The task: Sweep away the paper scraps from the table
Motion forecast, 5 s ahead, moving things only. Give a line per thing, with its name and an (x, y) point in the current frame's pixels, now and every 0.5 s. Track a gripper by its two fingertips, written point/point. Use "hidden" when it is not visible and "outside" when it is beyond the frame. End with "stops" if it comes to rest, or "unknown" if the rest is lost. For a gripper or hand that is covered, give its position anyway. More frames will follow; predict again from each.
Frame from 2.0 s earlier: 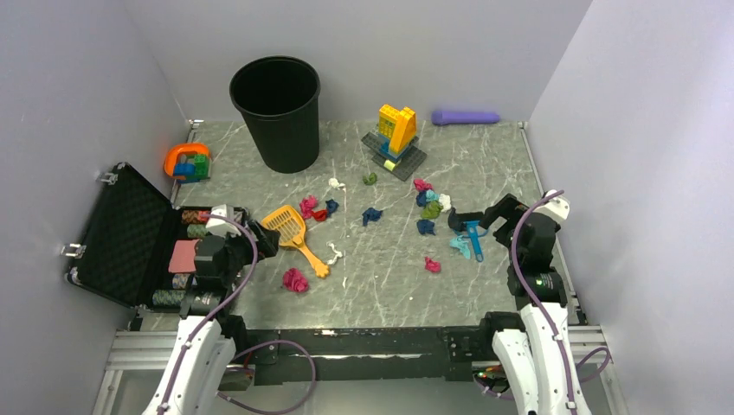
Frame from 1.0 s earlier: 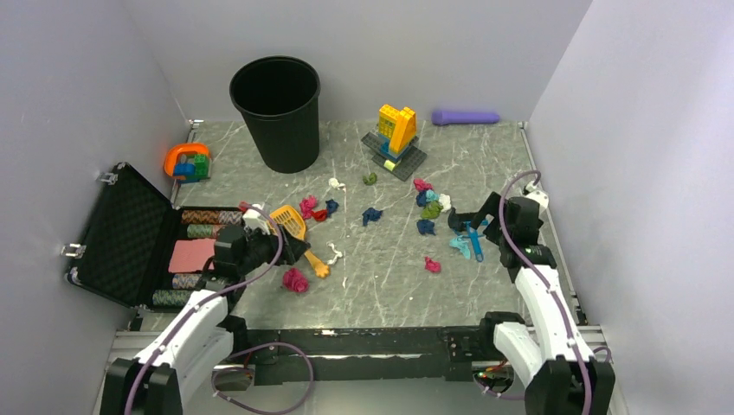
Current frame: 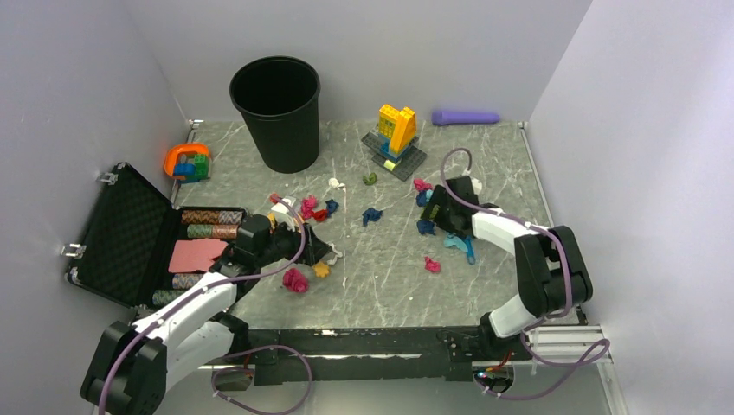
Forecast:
blue hand brush: (463, 233) (449, 233) (448, 233) (448, 233) (448, 232) (448, 227) (449, 223) (443, 225) (400, 231) (373, 246) (367, 249)
dark blue paper scrap: (422, 198) (417, 197) (417, 197) (417, 197) (417, 196) (411, 192) stops
light blue paper scrap: (455, 243) (436, 241) (436, 241) (436, 241) (436, 241) (434, 241) (432, 241) (432, 241) (432, 241) hidden hidden
robot's left gripper: (312, 240)/(331, 247) (311, 240)/(330, 247) (310, 238)/(329, 246) (310, 238)/(329, 246) (310, 238)/(329, 246) (310, 239)/(329, 246) (310, 239)/(329, 246) (311, 239)/(332, 247) (331, 216)/(351, 220) (346, 229)/(363, 228) (362, 238)/(368, 238)
robot's right gripper: (423, 217)/(448, 229) (419, 210)/(445, 221) (443, 230)/(465, 239) (448, 239)/(467, 248) (448, 233)/(465, 239) (442, 229)/(458, 232) (444, 223)/(452, 225) (455, 213)/(463, 215) (399, 224)/(406, 221) (372, 246)/(378, 240) (365, 247)/(370, 241)

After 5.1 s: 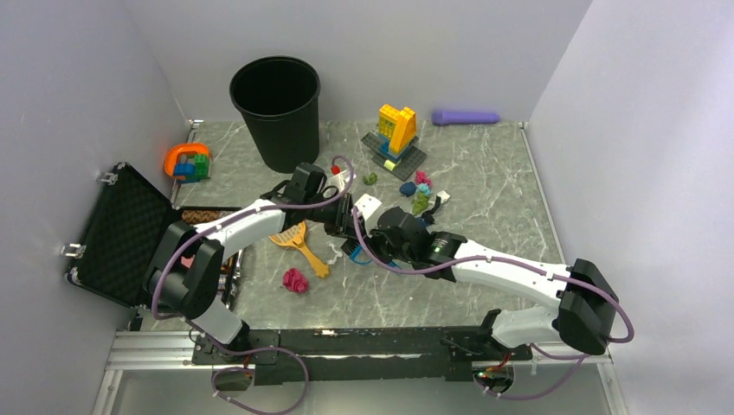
blue hand brush: (365, 250) (357, 238) (349, 221) (348, 216) (347, 217) (348, 217) (355, 214) (385, 211) (423, 217) (434, 222) (432, 222)
robot's left gripper: (366, 239)/(367, 239) (350, 231)/(350, 231) (344, 213)/(344, 213) (345, 211)/(345, 211) (345, 212)/(345, 212) (345, 212)/(345, 212) (338, 214)/(344, 215) (276, 220)/(300, 207) (289, 250)/(314, 240) (292, 253)/(308, 244) (298, 251)/(308, 246)
robot's right gripper: (365, 248)/(370, 241) (369, 235)/(395, 217) (379, 226)/(395, 223) (366, 230)/(371, 226) (368, 224)/(371, 222) (369, 221)/(369, 221) (371, 219)/(372, 219) (404, 215)/(405, 215) (435, 225)/(437, 226) (443, 226)/(445, 227) (441, 226)/(443, 226)

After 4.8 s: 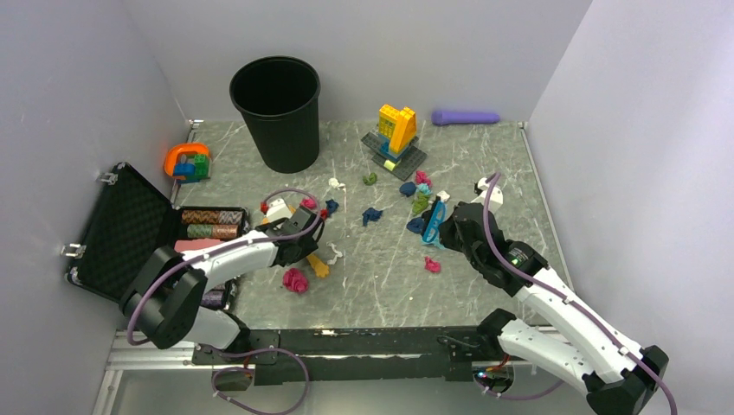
yellow slotted scoop: (294, 237) (296, 232) (278, 202) (240, 214) (246, 219) (272, 229) stops
blue hand brush: (434, 221) (429, 224) (368, 240) (283, 274) (338, 249) (353, 215) (318, 207) (339, 209) (369, 205) (336, 187) (373, 189)
large pink paper scrap: (295, 280) (295, 280) (295, 280) (294, 284) (346, 258) (364, 244) stops
pink paper scrap: (307, 206) (308, 205) (309, 205) (309, 205) (309, 205) (309, 205) (313, 207) (344, 210) (388, 210) stops
red paper scrap: (320, 214) (320, 214) (320, 214) hidden (320, 214) (320, 214) (323, 215) (344, 221) (372, 230) stops
dark blue paper scrap: (331, 206) (331, 206) (331, 206) hidden (331, 206) (331, 206) (333, 207) (352, 213) (385, 221) stops
dark blue paper scrap: (372, 216) (372, 216) (372, 216) (372, 216) hidden hidden (372, 216) (381, 219) (398, 225) stops
small white paper scrap: (335, 183) (335, 183) (335, 183) (335, 183) (335, 183) (335, 183) hidden (335, 183) (336, 184) (340, 185) (381, 199)
twisted white paper scrap: (335, 255) (335, 255) (335, 255) (335, 255) (353, 251) (371, 236) (372, 235) (374, 236) stops
robot's left gripper: (295, 253)/(308, 245) (297, 244)/(302, 241) (275, 219)/(281, 216) (240, 235)/(246, 232) (246, 238)/(252, 236) (269, 247)/(275, 245) stops
robot's right gripper: (442, 225)/(444, 226) (437, 227)/(439, 228) (375, 244)/(377, 244) (293, 268)/(295, 267) (344, 244)/(346, 244) (363, 213)/(365, 213) (313, 200)/(315, 201) (355, 200)/(356, 201) (372, 191)/(374, 192) (344, 181)/(345, 182) (379, 185)/(380, 186)

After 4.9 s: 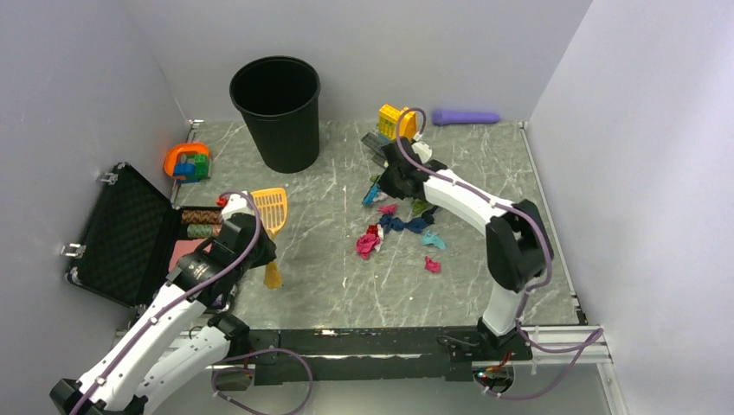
yellow slotted scoop: (270, 229) (273, 230) (296, 240) (309, 246) (306, 245) (325, 252) (344, 259) (352, 262) stops
blue hand brush: (373, 193) (372, 164) (389, 178) (378, 200) (348, 247) (395, 218) (377, 219) (368, 227) (370, 234) stops
large pink paper scrap: (366, 245) (366, 245) (366, 245) (366, 246) (368, 246) (406, 238) stops
red paper scrap: (372, 230) (372, 230) (372, 230) (372, 230) hidden hidden (393, 227) (393, 227) hidden hidden hidden
twisted white paper scrap: (380, 237) (380, 237) (380, 237) (380, 238) (380, 240) (419, 225) (421, 225) (421, 225) hidden hidden hidden
small green paper scrap: (376, 180) (377, 180) (390, 190) (396, 194) hidden hidden hidden hidden hidden hidden hidden
robot's left gripper: (267, 247)/(273, 245) (271, 247)/(277, 246) (291, 255)/(296, 254) (302, 260)/(307, 260) (299, 260)/(304, 259) (316, 264)/(321, 264) (333, 271)/(339, 272) (338, 273)/(344, 275) (331, 264)/(353, 271) (320, 259)/(351, 271) (329, 263)/(353, 276)
robot's right gripper: (380, 187)/(381, 188) (377, 167)/(378, 168) (402, 183)/(403, 185) (369, 200)/(371, 201) (358, 240)/(360, 240) (400, 214)/(402, 214) (386, 215)/(387, 215) (379, 226)/(380, 226) stops

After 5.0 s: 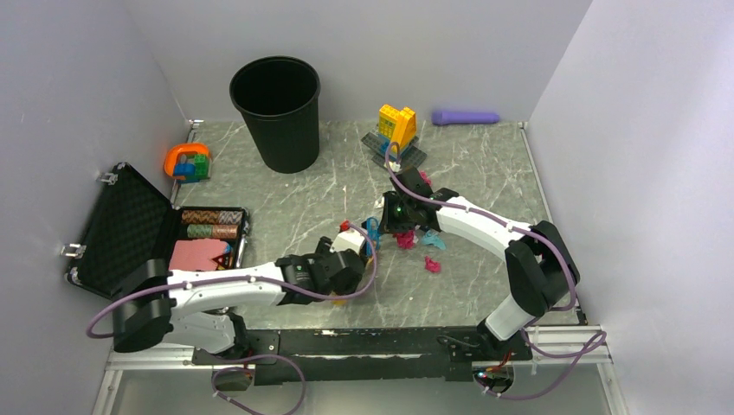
yellow slotted scoop: (354, 259) (354, 259) (349, 259) (356, 266) (366, 270) (368, 265) (368, 257) (368, 253) (368, 247) (367, 244) (364, 243)
blue hand brush: (370, 235) (370, 235) (377, 226) (427, 194) (454, 217) (443, 216) (437, 205) (430, 205) (402, 220) (398, 222) (405, 216)
large pink paper scrap: (406, 237) (406, 237) (406, 237) (406, 237) (406, 237) (403, 239) (399, 242) (398, 240) (387, 240) (376, 241) (375, 239)
dark blue paper scrap: hidden hidden hidden (430, 219) (428, 219) (419, 219) (411, 218) (411, 218) hidden hidden (387, 228)
dark blue paper scrap: hidden hidden hidden (407, 188) (407, 188) (407, 188) (407, 188) (407, 188) hidden hidden (391, 185)
twisted white paper scrap: hidden hidden (421, 225) (421, 225) (421, 225) (412, 224) (401, 222) (401, 222) hidden hidden (388, 218)
small green paper scrap: hidden hidden hidden (395, 193) (395, 193) (395, 193) (395, 193) (395, 193) hidden hidden (380, 199)
black paper scrap: hidden hidden hidden (434, 212) (434, 212) (423, 210) (413, 207) (413, 207) hidden hidden hidden
robot's left gripper: (330, 264)/(353, 276) (340, 269)/(354, 276) (338, 271)/(340, 272) (341, 275)/(345, 277) (352, 278)/(355, 281) (355, 273)/(358, 275) (351, 267)/(355, 270) (353, 263)/(356, 265) (353, 255)/(356, 258) stops
robot's right gripper: (380, 231)/(381, 231) (379, 231)/(381, 231) (380, 228)/(382, 228) (443, 187)/(445, 187) (465, 214)/(467, 213) (424, 215)/(426, 214) (441, 192)/(443, 192) (426, 196)/(427, 195) (397, 212)/(398, 210) (390, 219)/(391, 217) (408, 211)/(409, 210)

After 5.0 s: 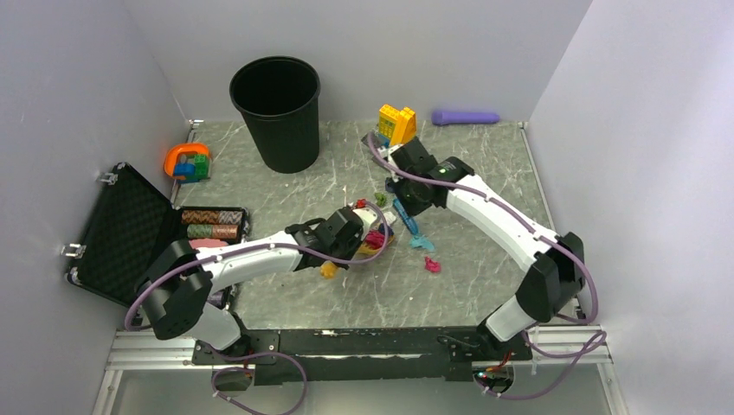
yellow slotted scoop: (364, 243) (357, 233) (353, 209) (343, 161) (313, 114) (294, 88) (289, 84) (283, 80) (277, 74) (254, 132) (233, 185)
blue hand brush: (405, 216) (447, 189) (447, 190) (445, 191) (443, 189) (442, 188) (442, 188) (439, 188) (406, 195) (333, 209) (321, 207)
large pink paper scrap: (375, 238) (369, 225) (368, 196) (356, 149) (322, 102) (305, 78) hidden hidden hidden hidden hidden
dark blue paper scrap: (387, 228) (383, 213) (381, 180) (367, 135) (334, 88) (318, 64) hidden hidden hidden hidden hidden
robot's left gripper: (348, 253)/(351, 256) (342, 243)/(346, 246) (344, 213)/(348, 215) (332, 172)/(336, 174) (307, 124)/(312, 125) (279, 110)/(282, 109) (281, 114)/(282, 111) (280, 97)/(279, 93) (274, 88)/(275, 85) (250, 153)/(254, 151) (232, 206)/(236, 204)
robot's right gripper: (409, 211)/(411, 210) (450, 190)/(452, 190) (452, 193)/(454, 193) (451, 194)/(453, 194) (450, 193)/(452, 193) (449, 189)/(451, 189) (448, 190)/(450, 190) (447, 190)/(449, 190) (414, 194)/(416, 194) (340, 203)/(342, 203) (332, 201)/(334, 201)

